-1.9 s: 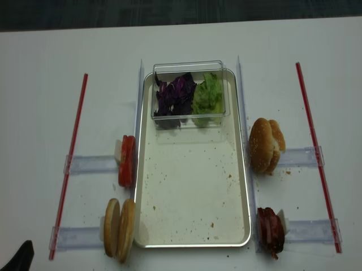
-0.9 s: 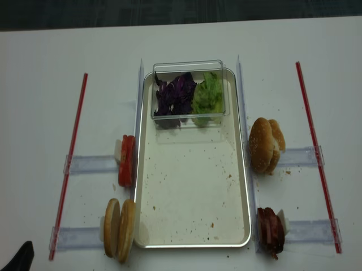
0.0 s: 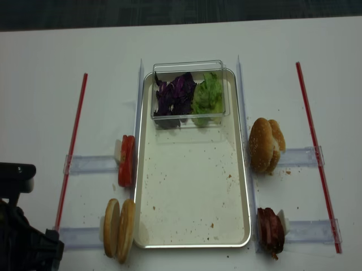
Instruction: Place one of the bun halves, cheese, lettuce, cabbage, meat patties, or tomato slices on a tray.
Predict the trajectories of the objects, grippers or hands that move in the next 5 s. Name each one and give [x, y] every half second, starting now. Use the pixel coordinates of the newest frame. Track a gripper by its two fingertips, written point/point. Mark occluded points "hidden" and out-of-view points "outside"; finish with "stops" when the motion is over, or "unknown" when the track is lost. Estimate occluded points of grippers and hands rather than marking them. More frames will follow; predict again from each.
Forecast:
plain bun half: [126, 230] [126, 230] [126, 230] [126, 230] [126, 230] [126, 230] [126, 230] [126, 230] [124, 231] [122, 231] [128, 210]
black robot gripper: [57, 233]/[50, 230] [70, 216]/[62, 214] [83, 200]/[75, 197] [110, 204]/[98, 201] [146, 223]/[129, 219] [160, 232]/[127, 225] [150, 227]/[112, 220] [139, 226]/[115, 222] [131, 226]/[118, 223] [126, 224]/[119, 223] [132, 199]/[124, 198]

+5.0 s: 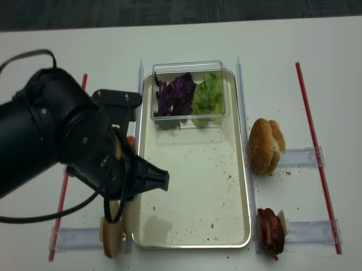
plain bun half: [128, 208] [150, 189] [185, 175] [197, 168] [198, 172] [200, 171] [198, 170] stops
black robot gripper: [132, 197]/[124, 196] [151, 179]/[142, 180] [187, 162]/[178, 165] [199, 156]/[189, 159] [199, 162]/[189, 164] [203, 164]/[183, 167] [206, 161]/[174, 168] [207, 154]/[173, 162] [207, 140]/[171, 147] [188, 144]/[151, 146] [141, 160]/[103, 156]

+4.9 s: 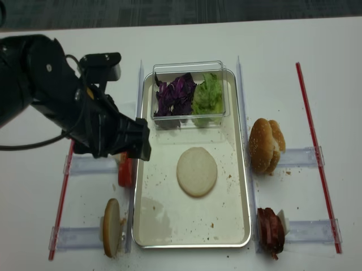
black robot gripper: [147, 159]/[110, 155] [121, 161]/[81, 159] [95, 163]/[53, 163] [72, 172]/[30, 172] [60, 205]/[32, 201] [49, 239]/[34, 230] [48, 236]/[36, 234] [42, 239]/[37, 238] [37, 244]/[33, 243] stops

